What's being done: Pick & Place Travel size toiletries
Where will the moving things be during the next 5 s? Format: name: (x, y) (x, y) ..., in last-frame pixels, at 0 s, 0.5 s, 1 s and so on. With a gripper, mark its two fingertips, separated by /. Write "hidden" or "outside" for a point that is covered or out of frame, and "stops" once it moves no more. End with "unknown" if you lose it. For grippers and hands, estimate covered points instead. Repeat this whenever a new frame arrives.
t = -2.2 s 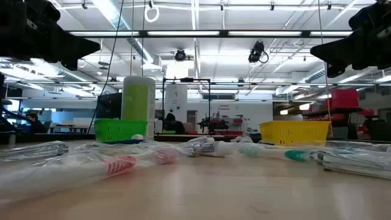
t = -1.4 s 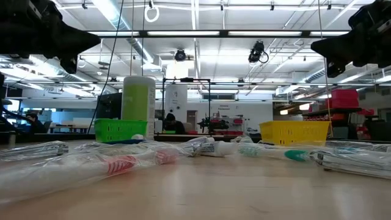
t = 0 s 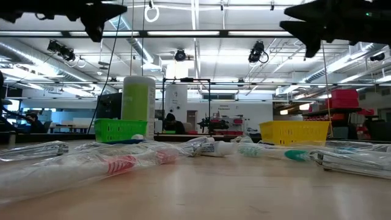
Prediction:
small white toothpaste tube: (148, 144) (148, 144) (148, 144) (148, 144) (148, 143) (147, 142) (148, 140) (150, 135) (155, 114) hidden hidden
robot's left gripper: (129, 14)/(125, 2) (140, 81)/(143, 72) (152, 103)/(161, 100) (137, 125)/(150, 122) (139, 127)/(153, 123) (135, 140)/(149, 137) (137, 143)/(145, 143) (141, 142)/(146, 142) (141, 97)/(145, 96) (34, 34)/(29, 28) outside
robot's right gripper: (281, 12)/(277, 23) (250, 46)/(251, 54) (246, 58)/(249, 66) (247, 62)/(249, 67) stops

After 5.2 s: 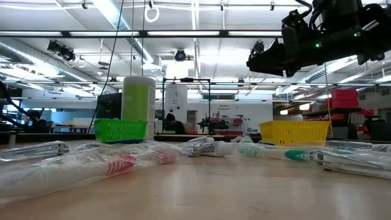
blue toothbrush: (120, 142) (120, 142) (120, 142) (120, 142) (120, 142) (120, 142) (120, 142) (122, 130) (121, 111) (114, 103) (121, 129)
robot's left gripper: outside outside outside (66, 34)/(58, 25) (132, 83)/(130, 78) (128, 130)/(122, 130) (124, 145)/(118, 146) (114, 148)/(113, 148) (120, 99)/(120, 100) (109, 103)/(107, 104) (117, 122)/(115, 123)
robot's right gripper: (246, 64)/(249, 68) (246, 63)/(249, 67) (246, 62)/(249, 67) (246, 62)/(249, 67) (246, 62)/(249, 67) (247, 68)/(248, 74) (243, 72)/(245, 78) stops

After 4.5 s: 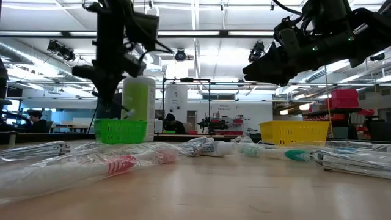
blue toothbrush: (114, 103) (121, 129) (123, 136) stops
plastic-wrapped white toothbrush: (349, 147) (349, 147) (349, 147) (349, 147) (349, 147) (349, 147) (349, 147) (349, 147) (349, 147) (326, 112) (288, 78)
robot's left gripper: (109, 103)/(107, 104) (117, 122)/(115, 123) (116, 126)/(111, 129) (134, 94)/(132, 95) (135, 56)/(134, 54) (144, 66)/(144, 63) (138, 73)/(137, 70) stops
robot's right gripper: (243, 72)/(244, 78) (243, 72)/(244, 78) (243, 72)/(244, 77) (243, 72)/(244, 78) (244, 77)/(246, 82) (244, 73)/(245, 80) (261, 63)/(260, 73) (344, 131)/(344, 133) (353, 165)/(352, 162) (341, 139)/(341, 139) (273, 73)/(274, 74)

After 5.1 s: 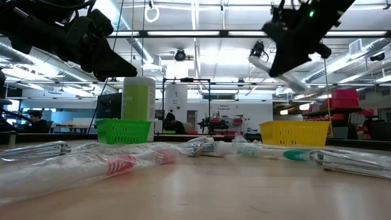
plastic-wrapped white toothbrush: (279, 75) (279, 114) (285, 130) stops
plastic-wrapped metal nail clipper: (356, 163) (356, 163) (356, 163) (356, 163) (356, 163) (356, 163) (356, 163) (355, 162) (350, 159) (347, 161) (356, 126)
robot's left gripper: (137, 73)/(136, 70) (137, 73)/(136, 70) (137, 73)/(136, 70) (137, 73)/(136, 70) (142, 61)/(141, 56) (163, 66)/(161, 60) (167, 66)/(166, 58) (166, 69)/(165, 62) stops
robot's right gripper: (272, 78)/(273, 78) (274, 120)/(275, 120) (277, 127)/(283, 126) (254, 101)/(261, 102) (252, 76)/(253, 88) (238, 62)/(237, 78) (291, 52)/(283, 73) (387, 121)/(354, 138) (374, 171)/(351, 173) (351, 174)/(341, 173) (362, 141)/(358, 143)

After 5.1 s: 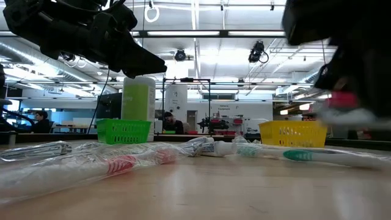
robot's left gripper: (166, 69)/(164, 64) (166, 70)/(164, 67) (167, 68)/(165, 64) (167, 68)/(165, 64) (167, 68)/(165, 64) (167, 68)/(165, 64) (168, 62)/(167, 57) (170, 56)/(169, 47) (178, 34)/(176, 22) (177, 35)/(175, 21) (163, 55)/(162, 42)
robot's right gripper: outside/(388, 113) outside outside outside outside outside outside/(328, 6) (289, 42)/(290, 45) (265, 75)/(267, 77) (253, 77)/(253, 84) (243, 82)/(243, 88)

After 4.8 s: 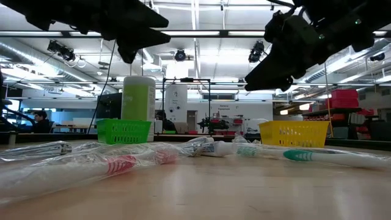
small white toothpaste tube: (195, 143) (195, 143) (195, 143) (195, 142) (194, 142) (191, 134) (116, 83) hidden hidden hidden hidden
robot's left gripper: (170, 40)/(168, 25) (180, 60)/(182, 52) (202, 113)/(210, 113) (191, 144)/(201, 147) (195, 146)/(201, 147) (192, 135)/(194, 135) (116, 89)/(113, 86) outside outside outside outside
robot's right gripper: (246, 81)/(245, 88) (243, 81)/(242, 86) (244, 84)/(244, 89) (245, 86)/(244, 91) (246, 88)/(245, 92) (246, 88)/(245, 92) (248, 91)/(247, 95) stops

